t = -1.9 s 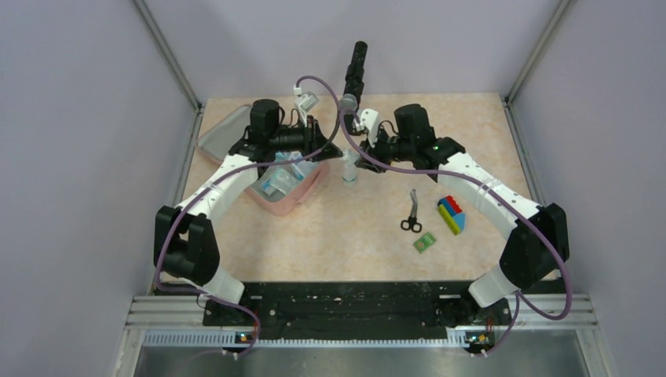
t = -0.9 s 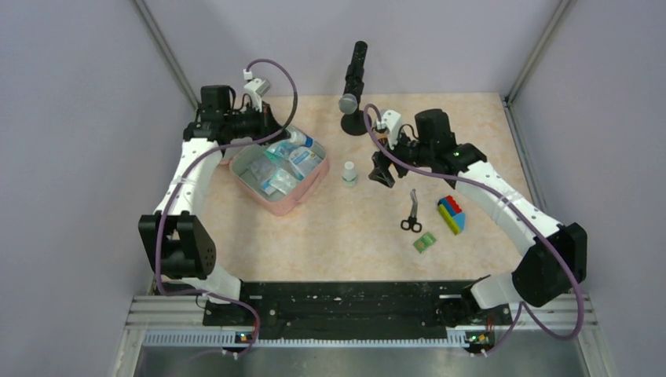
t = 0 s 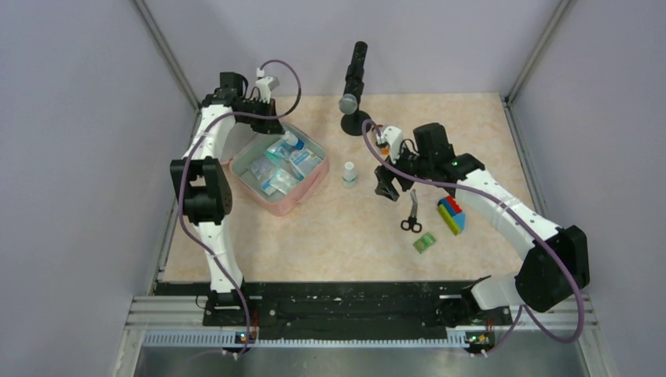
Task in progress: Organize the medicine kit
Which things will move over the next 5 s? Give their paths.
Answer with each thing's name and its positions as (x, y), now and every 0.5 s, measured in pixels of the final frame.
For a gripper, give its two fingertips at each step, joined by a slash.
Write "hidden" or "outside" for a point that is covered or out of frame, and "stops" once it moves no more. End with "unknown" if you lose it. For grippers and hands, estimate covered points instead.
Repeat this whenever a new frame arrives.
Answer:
white bottle with green label: (350, 174) (350, 174) (350, 174) (350, 174) (350, 174) (350, 174) (358, 165) (353, 162) (348, 160) (340, 160) (332, 161)
robot's left gripper: (284, 132)/(284, 132) (269, 127)/(277, 129) (264, 123)/(275, 127) (291, 137)/(302, 143) (278, 134)/(293, 140) (281, 141)/(294, 147) (305, 149)/(314, 165) (343, 153)/(345, 181) (349, 152)/(349, 174) (349, 155)/(348, 171) (312, 151)/(314, 165)
robot's right gripper: (377, 190)/(390, 171) (381, 192)/(395, 173) (385, 199)/(399, 181) (365, 171)/(379, 158) (347, 169)/(360, 157) (348, 166)/(353, 162) (358, 164)/(361, 160) (357, 160)/(359, 153) (350, 160)/(351, 153) (349, 161)/(351, 152) (375, 174)/(382, 156)

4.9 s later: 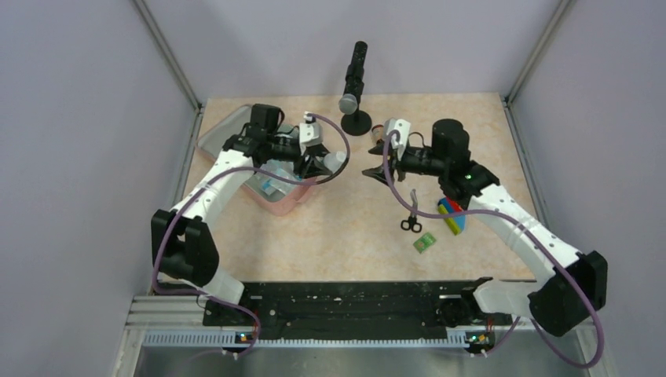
white bottle with green label: (332, 161) hidden hidden (265, 188) stops
brown bottle with orange cap: (381, 137) (381, 137) (381, 137) (381, 137) (381, 137) (381, 137) (381, 137) (381, 137) (381, 139) (381, 150) (381, 174)
robot's left gripper: (331, 157)/(332, 171) (275, 158)/(273, 172) (280, 178)/(273, 188) (278, 190)/(270, 198) (277, 191)/(267, 200) (278, 179)/(265, 194) (281, 148)/(279, 171) (299, 156)/(313, 175) (301, 160)/(315, 172) (300, 156)/(314, 171) (303, 154)/(315, 172)
robot's right gripper: (363, 169)/(368, 152) (381, 191)/(388, 175) (385, 195)/(391, 180) (390, 192)/(398, 178) (386, 182)/(395, 171) (383, 153)/(395, 147) (383, 135)/(391, 133) (378, 139)/(390, 135) (376, 140)/(384, 137) (378, 148)/(386, 145) (384, 179)/(385, 178)

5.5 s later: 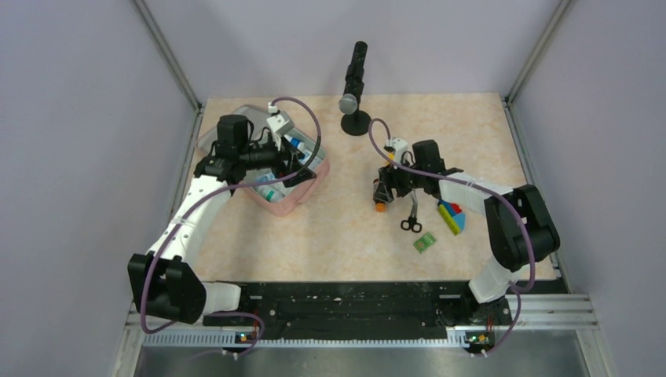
brown bottle with orange cap: (380, 195) (372, 192) (372, 192) (372, 190) (370, 190) (363, 197) (348, 194) (337, 182) (323, 173) (295, 172) (257, 168)
robot's left gripper: (305, 157)/(316, 173) (304, 161)/(315, 177) (306, 163)/(316, 179) (306, 162)/(317, 177) (306, 161)/(317, 176) (307, 160)/(317, 179) (326, 168)/(330, 189) (337, 175)/(341, 182) (337, 181)/(338, 184) (283, 169)/(281, 180) (249, 162)/(242, 173)
robot's right gripper: (374, 195)/(387, 186) (373, 200)/(383, 194) (373, 201)/(382, 195) (376, 202)/(384, 197) (381, 204)/(386, 201) (377, 212)/(380, 206) (363, 196)/(363, 188) (353, 177)/(352, 169) (350, 176)/(349, 163) (377, 204)/(378, 181) (381, 217)/(384, 195)

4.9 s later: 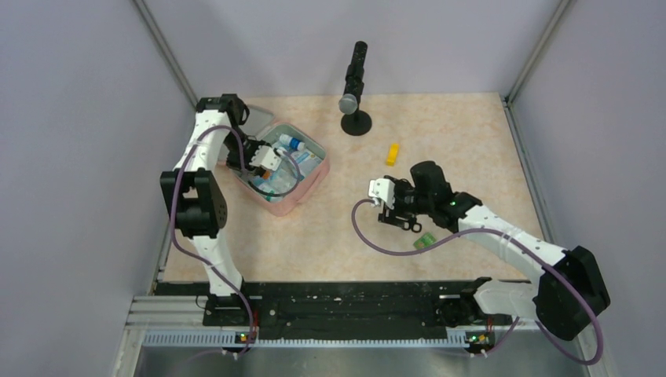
brown bottle with orange cap: (259, 168) (251, 168) (249, 169) (246, 171) (245, 172) (244, 174) (249, 175) stops
robot's left gripper: (253, 163)/(247, 174) (246, 161)/(238, 171) (249, 166)/(240, 176) (251, 168)/(243, 176) (251, 170)/(244, 176) (255, 173)/(250, 178) (259, 166)/(253, 175) (260, 155)/(268, 162) (247, 171)/(261, 171) stops

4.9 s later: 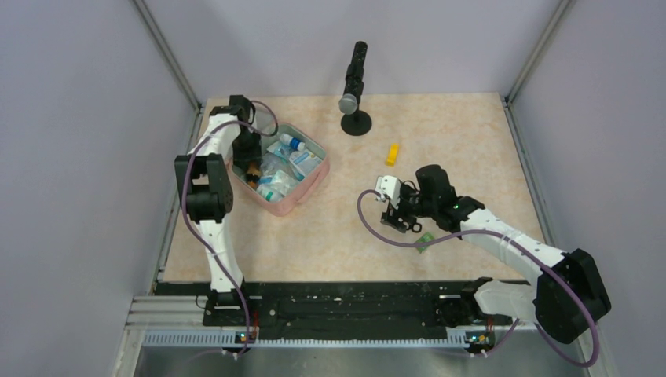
robot's left gripper: (248, 171)/(258, 169) (254, 172)/(254, 172) (248, 167)/(258, 165) (250, 167)/(260, 166) (252, 172)/(263, 170) (244, 170)/(254, 167) (243, 180)/(252, 175) (247, 182)/(256, 176) (242, 184)/(265, 169) (238, 139)/(262, 131) (213, 186)/(234, 169)
robot's right gripper: (382, 220)/(387, 199) (382, 219)/(388, 198) (382, 219)/(388, 198) (382, 219)/(388, 198) (381, 219)/(387, 198) (381, 219)/(387, 198) (381, 219)/(387, 198) (381, 221)/(387, 200) (383, 223)/(388, 201) (394, 219)/(402, 199) (397, 217)/(406, 199)

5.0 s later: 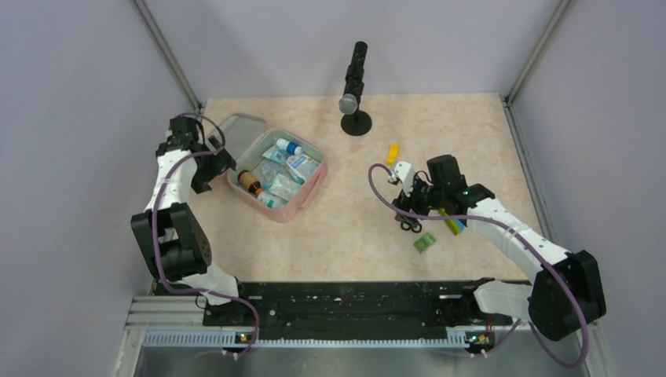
black-handled scissors: (412, 212) (412, 212) (412, 212) (410, 212) (405, 211) (403, 210) (402, 210) (402, 210) (402, 211) (392, 213) (328, 205)
robot's left gripper: (213, 187)/(234, 170) (222, 184)/(240, 166) (212, 167)/(231, 153) (263, 156)/(284, 151) (313, 167)/(331, 169) (361, 193)/(375, 198) (386, 207)/(395, 206) (392, 218)/(397, 217) (396, 226)/(396, 226) (382, 227)/(382, 227) (314, 222)/(314, 222)
robot's right gripper: (397, 217)/(406, 199) (405, 203)/(419, 195) (409, 203)/(420, 200) (407, 195)/(409, 195) (402, 196)/(404, 196) (402, 196)/(404, 196) (402, 196)/(404, 196) (402, 195)/(404, 195) (403, 196)/(405, 196) (406, 194)/(418, 191) (399, 185)/(411, 180)

